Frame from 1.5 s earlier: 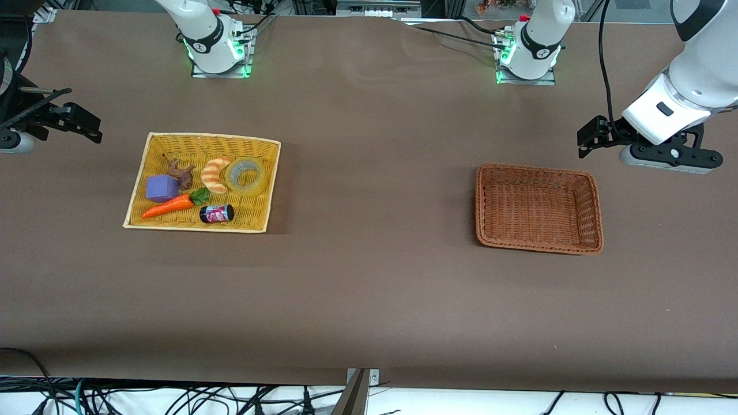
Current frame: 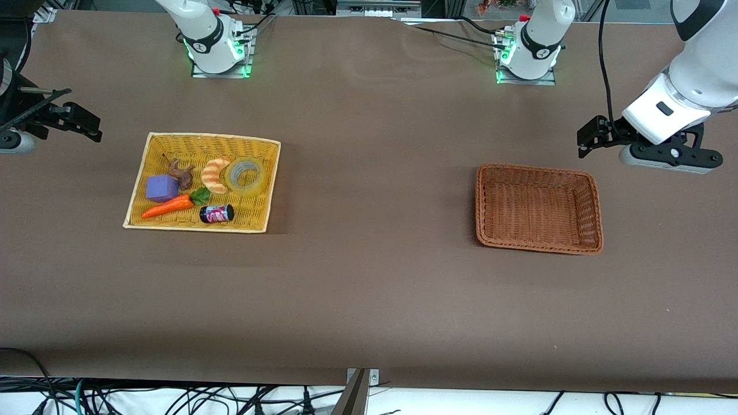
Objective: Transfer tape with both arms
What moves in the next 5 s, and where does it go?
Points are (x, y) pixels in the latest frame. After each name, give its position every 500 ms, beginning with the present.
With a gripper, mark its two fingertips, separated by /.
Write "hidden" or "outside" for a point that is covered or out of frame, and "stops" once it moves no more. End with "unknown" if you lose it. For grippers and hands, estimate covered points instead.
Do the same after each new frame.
robot's right gripper: (48, 135)/(97, 137) (48, 134)/(97, 137) (48, 134)/(97, 137) (48, 134)/(97, 137) (48, 134)/(97, 137) (48, 134)/(97, 137) (49, 135)/(97, 137) (50, 136)/(99, 139) (51, 136)/(99, 139) (66, 135)/(113, 136) (137, 149)/(176, 150)

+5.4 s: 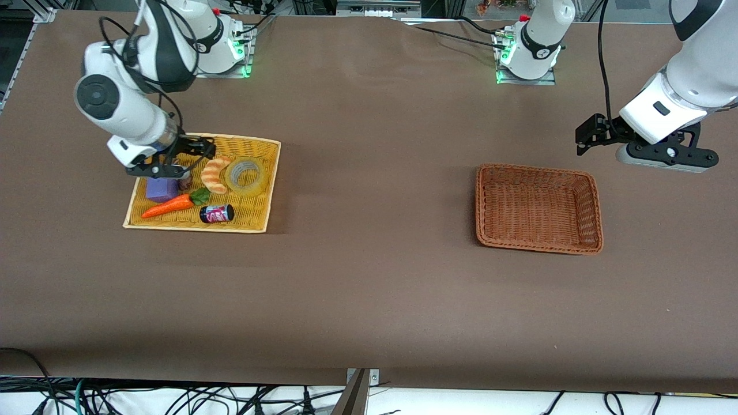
yellow tape roll: (246, 176) (246, 176) (246, 176) (246, 176) (246, 176) (248, 174) (249, 175) (303, 181) (351, 188) (374, 191) (385, 191)
robot's right gripper: (175, 154)/(208, 156) (195, 167)/(226, 170) (212, 179)/(240, 182) (216, 175)/(245, 177) (221, 168)/(246, 170) (231, 172)/(238, 172) (224, 174)/(232, 174) (275, 173)/(283, 174) (330, 182)/(338, 184) (357, 185)/(364, 187) (365, 184)/(371, 187)

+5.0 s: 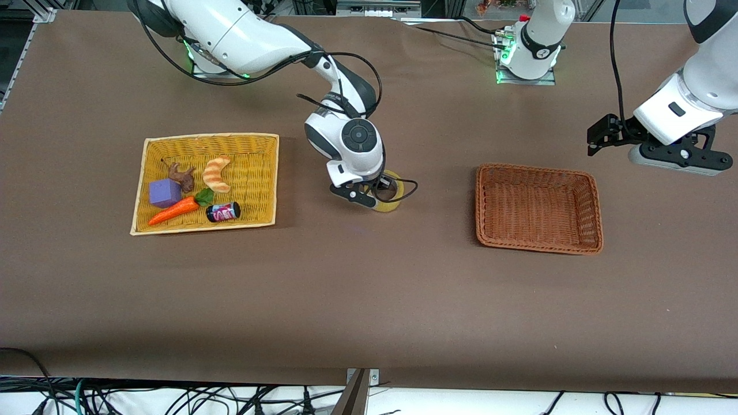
yellow tape roll: (385, 191) (384, 190) (384, 190) (384, 190) (384, 190) (384, 190) (384, 190) (384, 190) (411, 191) (465, 196) (523, 205)
robot's left gripper: (591, 151)/(638, 159) (591, 151)/(638, 159) (586, 150)/(632, 159) (520, 145)/(561, 159) (451, 174)/(487, 185) (402, 189)/(431, 201) (386, 187)/(414, 200) (388, 194)/(409, 204) (400, 197)/(407, 200) (486, 203)/(494, 206) (540, 216)/(546, 221)
robot's right gripper: (365, 185)/(371, 187) (362, 185)/(378, 191) (328, 194)/(361, 201) (168, 228)/(209, 227) (50, 188)/(94, 185) (28, 143)/(74, 143) (33, 144)/(77, 144) (31, 150)/(78, 149) (35, 152)/(81, 152) stops

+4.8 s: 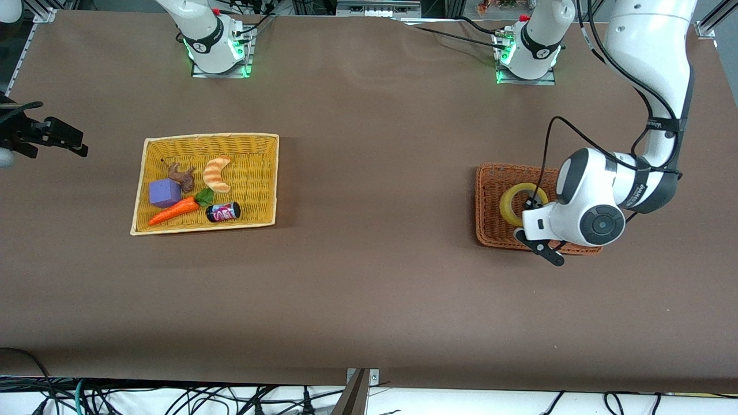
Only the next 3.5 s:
robot's left gripper: (534, 212)/(541, 217) (532, 213)/(548, 225) (541, 203)/(571, 226) (567, 182)/(605, 208) (579, 175)/(626, 183) (612, 166)/(660, 163) stops

